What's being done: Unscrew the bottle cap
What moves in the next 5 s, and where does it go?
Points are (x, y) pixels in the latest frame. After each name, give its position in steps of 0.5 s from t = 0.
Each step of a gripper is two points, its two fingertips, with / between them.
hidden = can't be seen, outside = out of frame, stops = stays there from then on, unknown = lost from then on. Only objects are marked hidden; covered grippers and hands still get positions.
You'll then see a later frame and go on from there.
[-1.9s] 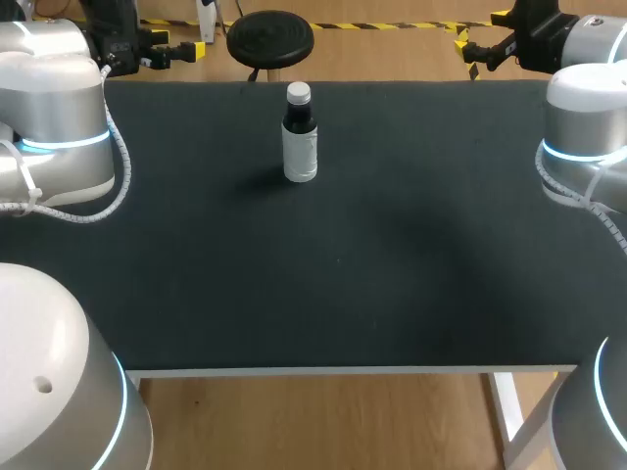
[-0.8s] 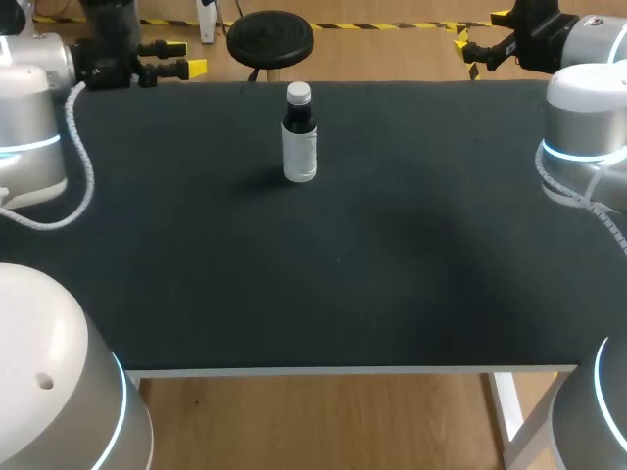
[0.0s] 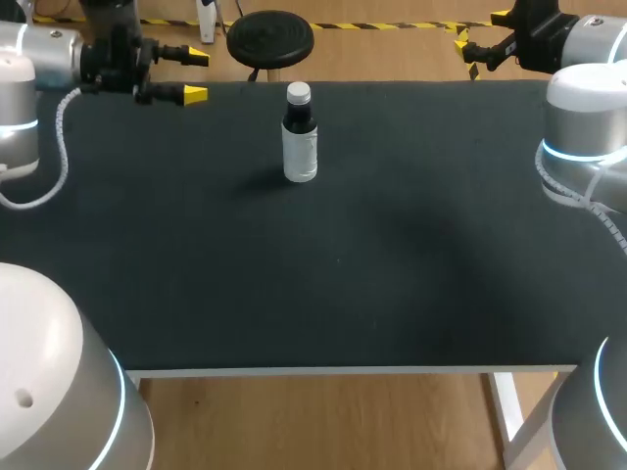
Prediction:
robot's left gripper: (209, 61)/(207, 90) (228, 70)/(222, 96) (258, 79)/(254, 104) (282, 87)/(278, 113) (286, 85)/(282, 110) (289, 87)/(285, 114) (296, 91)/(292, 119) (309, 94)/(304, 120) (310, 97)/(306, 117) stops

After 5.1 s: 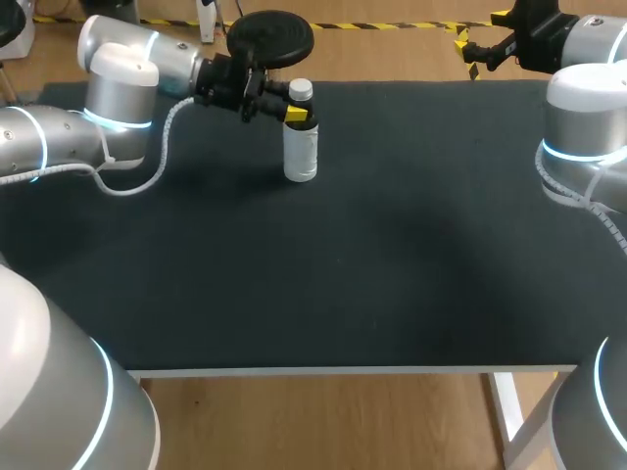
robot's right gripper: (454, 44)/(487, 19) (460, 40)/(481, 23) (470, 32)/(471, 31) (454, 42)/(478, 23) (414, 62)/(434, 34) (388, 58)/(399, 29) (359, 61)/(364, 39) (357, 60)/(359, 40) (337, 74)/(339, 52) (318, 80)/(318, 59) (305, 87)/(305, 65)

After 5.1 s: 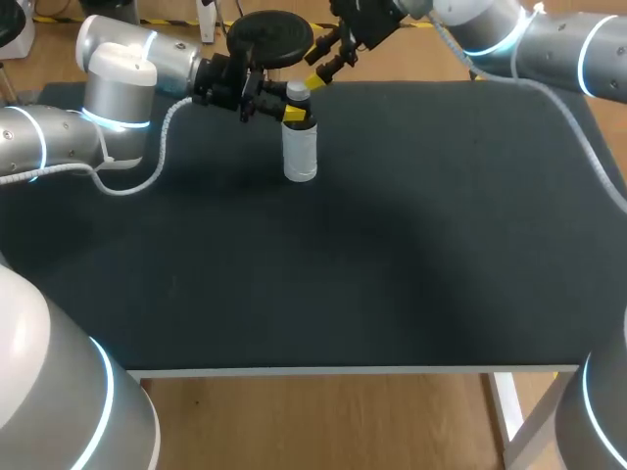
robot's right gripper: (303, 87)/(303, 65) (308, 83)/(308, 61) (304, 96)/(304, 73) (297, 99)/(297, 77) (295, 96)/(295, 81) (296, 95)/(296, 85) (303, 97)/(298, 86) (302, 99)/(292, 88) (302, 99)/(287, 85) (302, 97)/(293, 78) (302, 101)/(297, 78)

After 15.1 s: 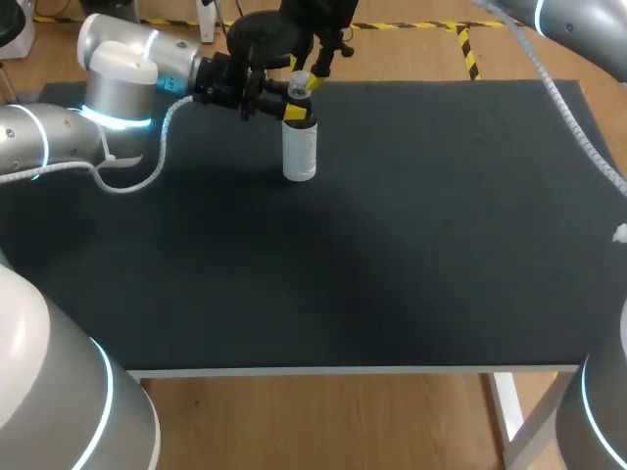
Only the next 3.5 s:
white bottle cap: (301, 80) (312, 66) (342, 91) (364, 110) (386, 124) (396, 138) (395, 153) (392, 154)
robot's right gripper: (307, 91)/(295, 80) (316, 78)/(306, 66) (346, 101)/(340, 90) (368, 122)/(367, 111) (388, 134)/(390, 123) (396, 147)/(399, 136) (394, 156)/(400, 140) (391, 152)/(399, 130)

